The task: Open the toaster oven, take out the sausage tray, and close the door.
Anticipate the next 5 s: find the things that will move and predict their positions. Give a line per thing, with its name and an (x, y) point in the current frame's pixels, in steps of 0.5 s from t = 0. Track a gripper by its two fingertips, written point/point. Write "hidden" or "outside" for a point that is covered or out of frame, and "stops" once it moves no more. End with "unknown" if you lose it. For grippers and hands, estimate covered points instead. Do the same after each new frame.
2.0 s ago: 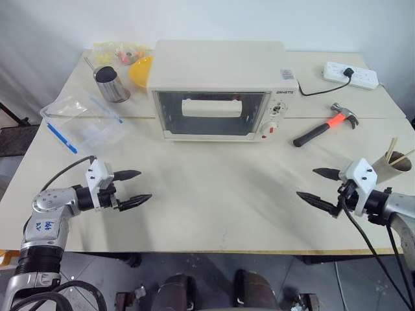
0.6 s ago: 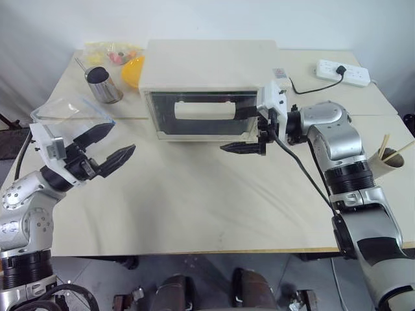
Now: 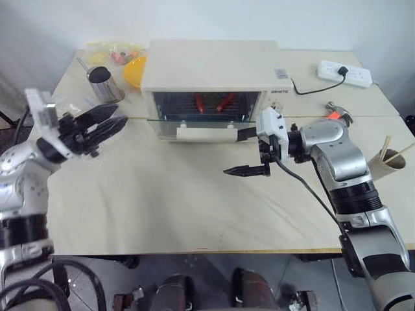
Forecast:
glass oven door with white handle: (206, 129) (207, 135) (209, 151) (204, 164) stops
metal baking tray: (205, 102) (205, 102) (205, 102) (205, 102) (205, 102) (205, 102) (205, 102) (205, 102) (199, 109) (198, 118) (202, 126)
red sausage: (198, 102) (198, 102) (198, 102) (198, 102) (198, 102) (197, 102) (196, 103) (194, 104) (192, 110) (192, 119) (196, 128)
red sausage: (224, 102) (224, 102) (224, 102) (224, 102) (224, 102) (224, 102) (222, 102) (221, 103) (220, 109) (222, 117) (227, 125)
left gripper: (119, 106)/(128, 118) (157, 120)/(158, 123) (169, 145)/(169, 147) (176, 163)/(176, 165) (170, 140)/(176, 145) (130, 117)/(159, 135) (133, 114)/(160, 131) (137, 111)/(162, 127) (147, 106)/(169, 123) (152, 104)/(172, 122) (152, 105)/(170, 123)
right gripper: (227, 137)/(223, 172) (228, 144)/(224, 178) (265, 162)/(266, 192) (259, 136)/(258, 164) (212, 125)/(212, 135) (202, 115)/(203, 123) (201, 115)/(202, 121) (199, 115)/(201, 118) (197, 121)/(199, 125) (198, 132)/(199, 135) (203, 141)/(204, 144)

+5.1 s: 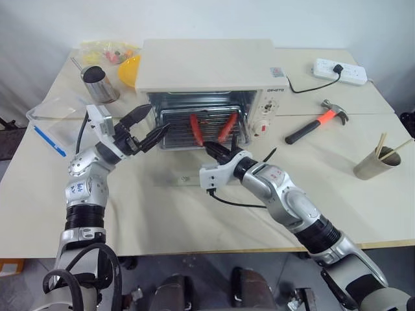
metal baking tray: (203, 128) (204, 128) (205, 128) (204, 132) (201, 144) (202, 154) (203, 157) (200, 156) (195, 157) (196, 163) (200, 170)
red sausage: (196, 130) (198, 132) (198, 132) (196, 136) (195, 147) (198, 157) (201, 160) (199, 158) (195, 159) (195, 166) (196, 173)
red sausage: (228, 127) (230, 127) (232, 126) (230, 130) (228, 139) (229, 146) (232, 149) (233, 148) (233, 147) (233, 152) (230, 159)
left gripper: (152, 105)/(170, 123) (149, 112)/(166, 132) (146, 120)/(162, 142) (152, 107)/(168, 129) (144, 121)/(159, 138) (152, 146)/(157, 156) (158, 155)/(159, 166) (159, 157)/(160, 167) (166, 161)/(164, 167) (172, 168)/(170, 173) (173, 176)/(171, 181)
right gripper: (204, 143)/(205, 146) (206, 145)/(207, 148) (207, 146)/(209, 149) (206, 150)/(208, 153) (207, 161)/(208, 164) (211, 170)/(213, 173) (215, 172)/(217, 175) (214, 171)/(216, 174) (211, 171)/(213, 175) (211, 178)/(214, 181) (211, 185)/(214, 192)

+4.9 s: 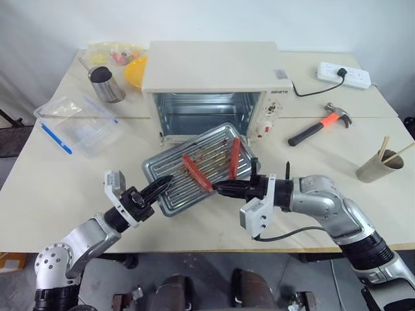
glass oven door with white handle: (204, 164) (204, 164) (204, 164) (204, 164) (204, 164) (206, 163) (208, 155) (211, 133) (214, 116) stops
metal baking tray: (200, 169) (197, 172) (184, 172) (150, 178) (112, 188) (100, 190) (99, 193) (130, 201) (161, 207) (193, 190) (219, 179)
red sausage: (197, 172) (193, 174) (181, 174) (152, 181) (115, 190) (104, 192) (104, 195) (132, 202) (162, 207) (187, 193) (212, 182)
red sausage: (235, 159) (213, 159) (191, 157) (152, 162) (116, 170) (102, 173) (101, 178) (134, 185) (169, 190) (209, 181) (235, 183)
left gripper: (173, 176)/(171, 180) (171, 179)/(170, 184) (160, 181)/(159, 186) (134, 197)/(136, 201) (101, 211)/(102, 215) (90, 214)/(92, 217) (89, 216)/(91, 220) (113, 217)/(114, 222) (139, 216)/(139, 222) (165, 194)/(163, 198) (192, 176)/(190, 179)
right gripper: (212, 186)/(215, 189) (208, 179)/(211, 205) (215, 174)/(220, 220) (255, 172)/(259, 199) (263, 174)/(263, 186) (252, 178)/(253, 183) (246, 168)/(246, 170) (245, 150)/(246, 151) (252, 142)/(252, 150) (283, 144)/(285, 174) (288, 154)/(289, 185)

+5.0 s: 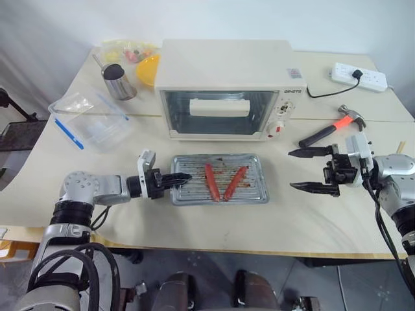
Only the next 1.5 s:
metal baking tray: (219, 179) (218, 182) (218, 185) (217, 188)
red sausage: (212, 182) (212, 185) (211, 188) (211, 190)
red sausage: (235, 183) (239, 186) (242, 189) (244, 192)
left gripper: (192, 176)/(190, 179) (182, 178)/(179, 181) (171, 181)/(169, 183) (156, 178)/(153, 181)
right gripper: (288, 154)/(289, 185) (289, 149)/(290, 181) (290, 145)/(290, 176) (290, 143)/(289, 174)

